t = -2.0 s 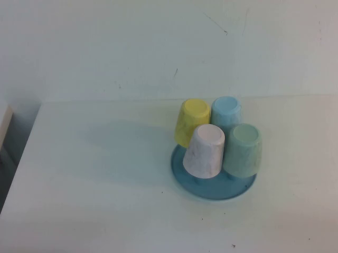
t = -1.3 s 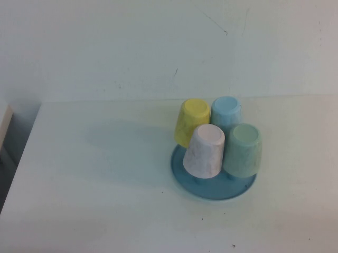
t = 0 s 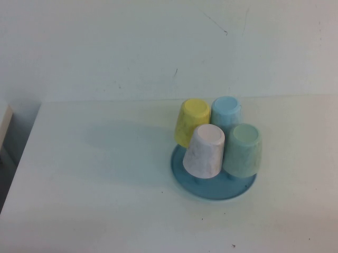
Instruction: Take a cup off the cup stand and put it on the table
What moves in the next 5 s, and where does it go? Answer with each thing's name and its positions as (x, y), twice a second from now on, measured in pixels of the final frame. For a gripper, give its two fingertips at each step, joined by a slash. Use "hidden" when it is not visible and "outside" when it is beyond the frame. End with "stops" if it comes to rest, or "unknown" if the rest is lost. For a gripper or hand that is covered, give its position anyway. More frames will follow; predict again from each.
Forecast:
pale pink cup: (204, 152) (204, 152) (204, 152) (204, 152) (204, 152) (204, 152) (204, 152) (204, 152) (204, 152) (204, 152) (204, 145)
robot's left gripper: outside outside outside outside outside (25, 202)/(25, 202) (49, 117)/(49, 117) (135, 149)/(135, 149) (189, 132)/(217, 161) (195, 122)/(223, 146) (191, 128)/(221, 147)

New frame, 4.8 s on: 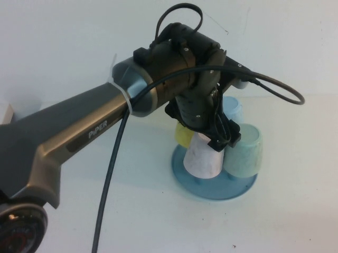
pale pink cup: (204, 152) (204, 135) (203, 117) (202, 100) (201, 169) (204, 198) (207, 172) (207, 160) (216, 141) (217, 135) (217, 134)
robot's left gripper: (191, 124)/(221, 145) (195, 135)/(223, 155) (195, 130)/(218, 147) (191, 79)/(220, 96) (191, 120)/(222, 135) (178, 227)/(212, 226) (189, 168)/(203, 140) (196, 180)/(206, 147) (205, 144)/(214, 110) stops
robot's right gripper: outside outside outside outside outside outside outside (312, 244)/(330, 221) (277, 198)/(282, 173) (268, 162)/(272, 141) (247, 166)/(250, 142)

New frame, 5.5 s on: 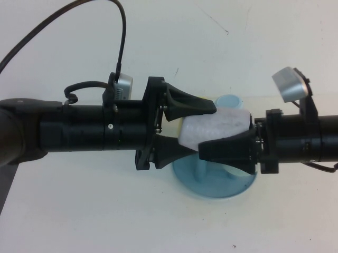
pale pink cup: (215, 133) (214, 131) (212, 129) hidden hidden hidden (331, 179) stops
robot's left gripper: (203, 143)/(213, 110) (201, 139)/(211, 107) (202, 138)/(213, 108) (196, 129)/(208, 103) (153, 117)/(154, 117) (71, 122)/(71, 122) (23, 178)/(23, 178) (26, 185)/(27, 185) (27, 185)/(27, 185) (27, 185)/(27, 185) (31, 188)/(31, 188)
robot's right gripper: (201, 148)/(204, 137) (196, 144)/(197, 140) (196, 144)/(197, 140) (200, 143)/(200, 141) (305, 196)/(306, 193) outside (335, 200)/(337, 198) (327, 200)/(337, 189) outside outside outside

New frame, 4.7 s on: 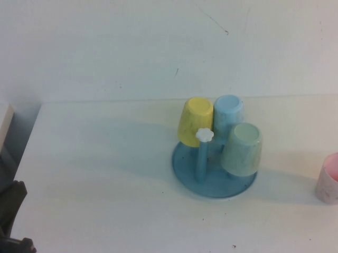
robot's left gripper: (27, 185)/(27, 185) (37, 193)/(37, 193) (58, 214)/(59, 214) (71, 229)/(71, 229) (78, 241)/(78, 241) (80, 244)/(80, 244) (80, 244)/(80, 244) (80, 244)/(80, 244) (68, 234)/(68, 234) outside outside

